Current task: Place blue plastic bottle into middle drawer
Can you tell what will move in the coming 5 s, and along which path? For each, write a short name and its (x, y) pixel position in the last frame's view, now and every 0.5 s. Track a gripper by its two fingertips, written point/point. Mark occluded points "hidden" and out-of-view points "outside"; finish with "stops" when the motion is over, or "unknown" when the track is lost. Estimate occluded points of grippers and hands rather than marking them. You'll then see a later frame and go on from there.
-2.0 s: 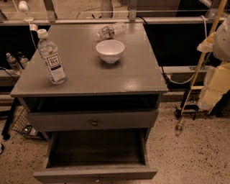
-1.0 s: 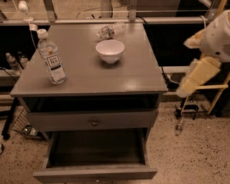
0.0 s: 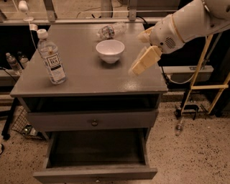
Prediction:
clear tea bottle with white cap: (52, 59) (52, 59) (52, 59) (52, 59) (52, 59) (52, 59) (52, 59) (52, 59) (52, 59) (54, 59) (61, 57)
robot gripper: (137, 37)/(131, 74) (117, 40)/(111, 75) (96, 41)/(91, 76) (80, 43)/(74, 76) (68, 44)/(62, 77) (60, 48)/(55, 80) (56, 51)/(51, 82) (54, 52)/(49, 81) (51, 55)/(46, 79) (52, 58)/(48, 75) (60, 57)/(56, 71)

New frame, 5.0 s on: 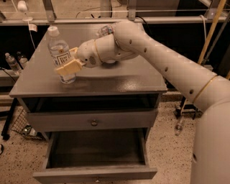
clear tea bottle with white cap: (61, 57) (73, 59) (82, 66) (82, 81) (82, 96) (83, 112) (89, 130) (92, 136) (93, 136) (94, 139) (94, 141)
robot gripper: (60, 57)/(56, 71) (72, 58)/(68, 74) (80, 65)/(75, 83) (80, 80)/(74, 97) (80, 94)/(73, 111) (82, 109)/(74, 125) (87, 126)/(79, 141) (90, 132)/(82, 145) (91, 132)/(83, 145) (93, 133)/(85, 146) (93, 136)/(86, 149)

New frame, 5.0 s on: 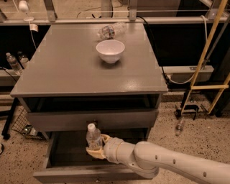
clear tea bottle with white cap: (94, 141) (93, 142) (93, 143) (91, 143) (89, 143) (87, 143) (86, 143) (83, 144) (82, 147) stops
robot gripper: (93, 136)/(86, 149) (92, 137)/(85, 150) (92, 138)/(85, 151) (90, 137)/(84, 150) (88, 135)/(82, 150) (87, 135)/(81, 150) (85, 135)/(79, 151) (83, 137)/(78, 153) (81, 139)/(76, 156) (80, 140)/(76, 156) (80, 141)/(75, 157)

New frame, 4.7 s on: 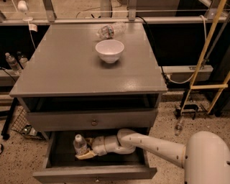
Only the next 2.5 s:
robot gripper: (80, 141)/(75, 156) (79, 141)/(75, 158) (78, 141)/(74, 160) (81, 134)/(78, 169) (86, 133)/(82, 168) (89, 133)/(85, 167)

